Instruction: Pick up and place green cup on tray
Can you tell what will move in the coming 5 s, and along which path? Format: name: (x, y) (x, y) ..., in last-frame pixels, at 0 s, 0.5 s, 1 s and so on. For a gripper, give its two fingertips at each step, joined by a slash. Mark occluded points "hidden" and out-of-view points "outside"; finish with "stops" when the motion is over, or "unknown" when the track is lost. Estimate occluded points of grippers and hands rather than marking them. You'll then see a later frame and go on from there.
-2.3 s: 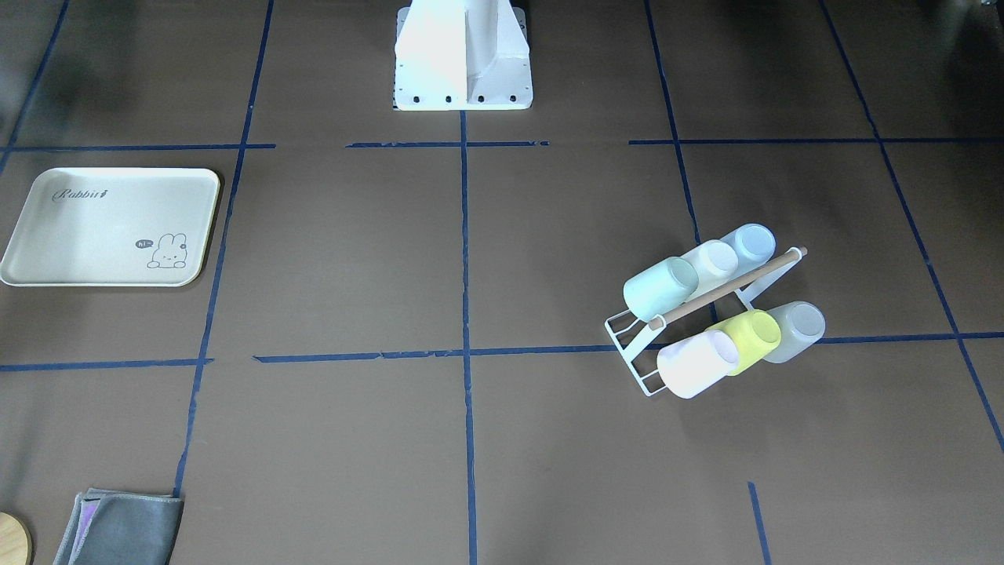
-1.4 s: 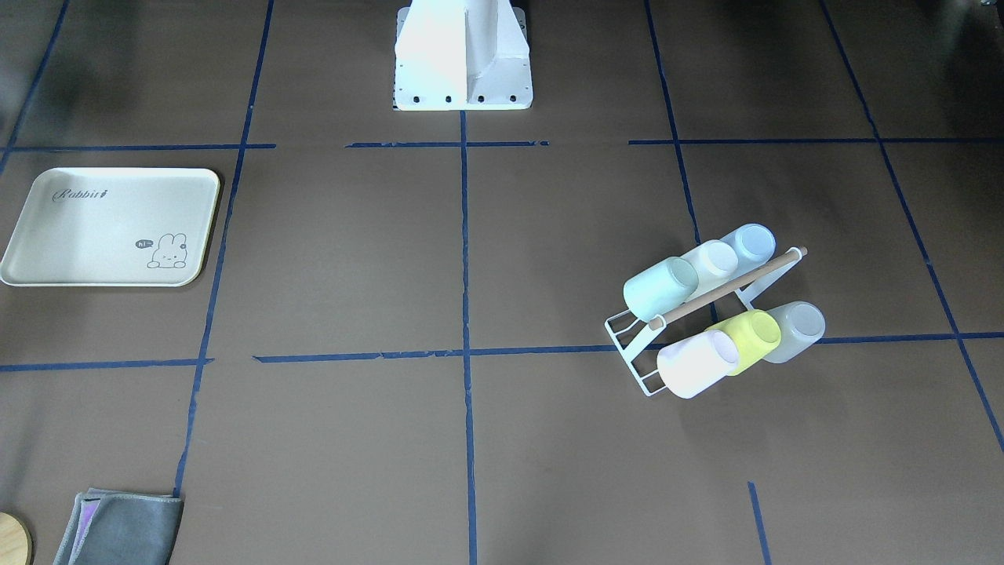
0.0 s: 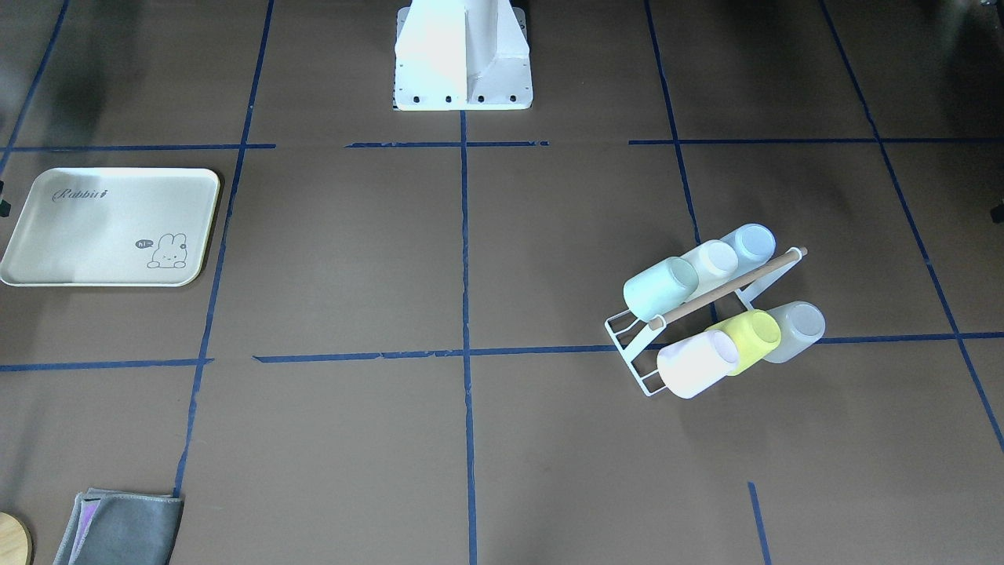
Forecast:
white rabbit tray: (110, 226) (110, 226) (110, 226) (110, 226) (111, 227) (115, 228) (144, 224) (245, 230) (346, 235) (435, 240) (446, 238)
robot's right gripper: (8, 213)/outside (33, 211)/outside (46, 216)/(3, 217) (42, 219)/(12, 220) (35, 220)/(22, 220) (32, 219)/(29, 219) (53, 216)/(51, 217) (121, 223)/(119, 224) (257, 225)/(254, 226) (344, 227)/(342, 228) (369, 220)/(366, 221)

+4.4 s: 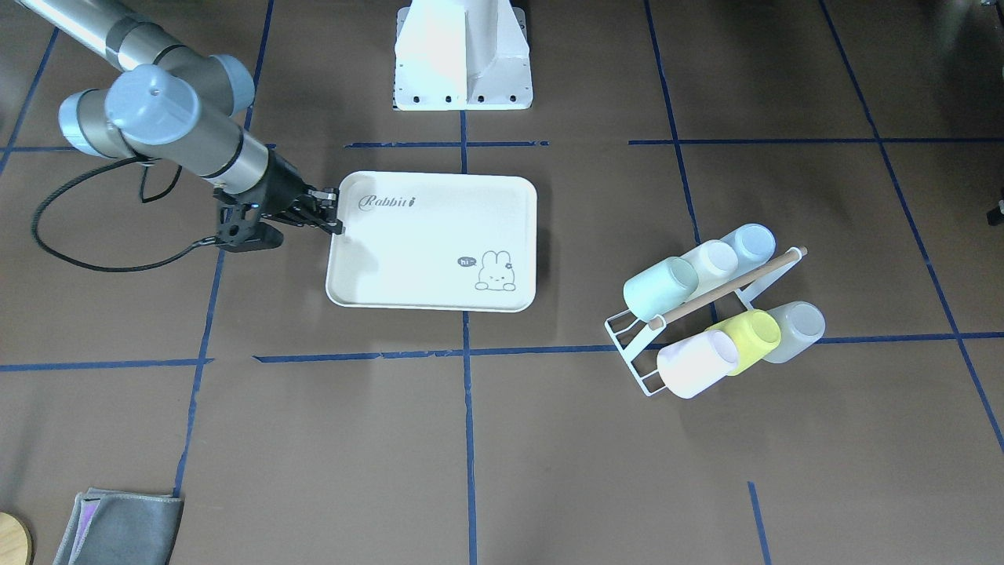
white rabbit tray: (433, 240) (444, 238) (455, 236) stops
robot's left gripper: outside/(992, 218) outside/(990, 218) outside/(983, 220) (996, 256)/(939, 235) (934, 248)/(870, 221) (807, 226)/(742, 195) (698, 218)/(651, 184) (639, 243)/(618, 208) (603, 273)/(603, 236) (617, 280)/(624, 240) (617, 290)/(626, 247)
robot's right gripper: (337, 228)/(335, 229) (367, 221)/(365, 221) (371, 219)/(368, 220) (377, 219)/(351, 223) (362, 215)/(313, 222) (326, 215)/(277, 220) (298, 212)/(249, 215) (229, 216)/(178, 220) (146, 211)/(90, 217) (133, 208)/(77, 214) (130, 205)/(74, 212)

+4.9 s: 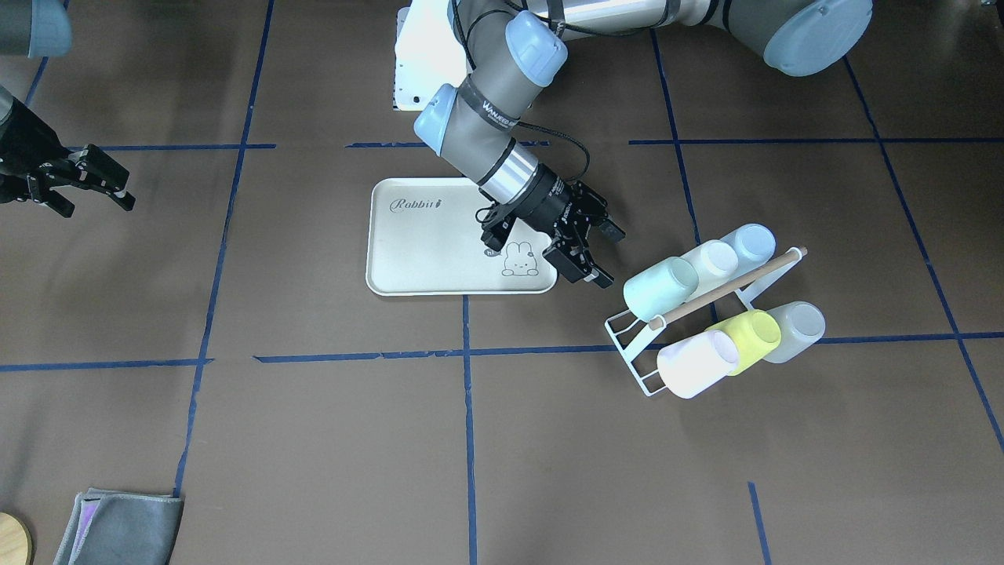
mint green cup: (660, 287) (660, 287) (660, 287) (660, 287) (660, 287) (660, 287) (666, 288) (676, 288) (678, 283) (661, 264) (645, 246)
robot's left gripper: (616, 287)/(624, 244) (624, 295)/(633, 251) (633, 302)/(640, 260) (638, 310)/(646, 268) (649, 317)/(657, 275) (657, 319)/(664, 278) (660, 318)/(666, 281) (666, 318)/(670, 289) (686, 311)/(692, 281) (693, 278)/(699, 248) (662, 256)/(663, 233)

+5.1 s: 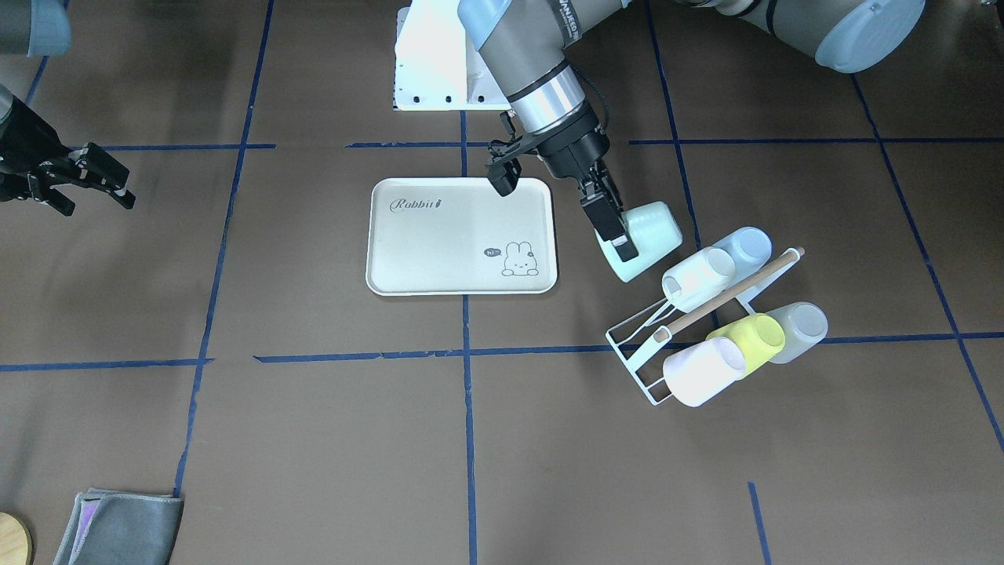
mint green cup: (640, 240) (565, 239) (489, 239) (456, 232) (454, 228) (459, 228) (457, 225) (455, 224) (454, 230) (452, 236) (452, 239)
robot's left gripper: (640, 260)/(635, 239) (557, 275)/(533, 258) (498, 269)/(465, 248) (463, 256)/(432, 231) (468, 252)/(438, 228) (473, 249)/(443, 226) (468, 245)/(437, 221) (470, 247)/(437, 221) (473, 247)/(437, 219) (475, 246)/(435, 214) (466, 221)/(423, 187)

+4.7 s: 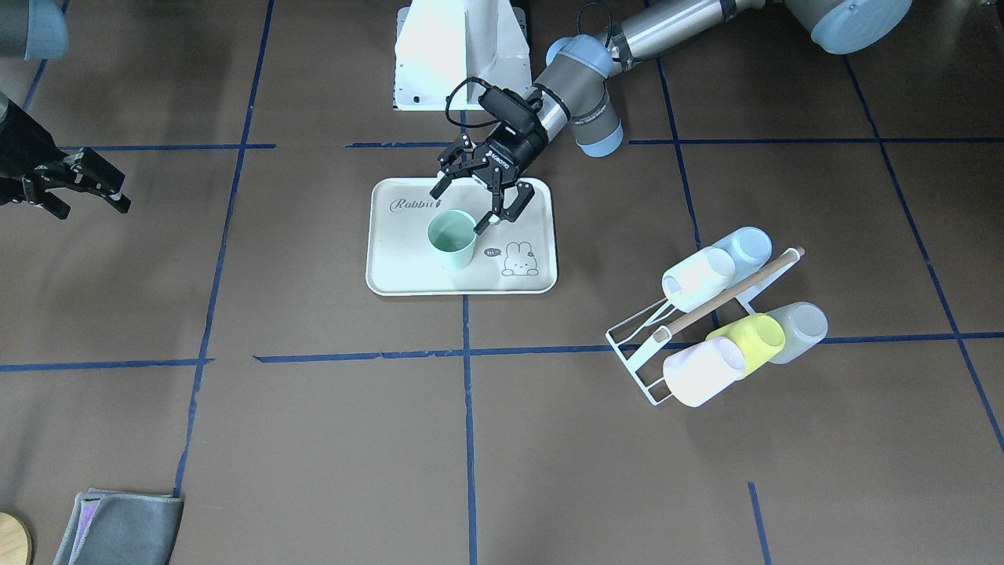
robot's left gripper: (471, 237)/(430, 204) (468, 220)/(423, 187) (578, 321)/(521, 289) (801, 387)/(718, 354) (985, 326)/(903, 316) outside outside outside outside outside outside
robot's right gripper: (126, 209)/(71, 214) (120, 210)/(64, 215) (83, 214)/(26, 216) (34, 212)/outside outside outside outside outside outside stops

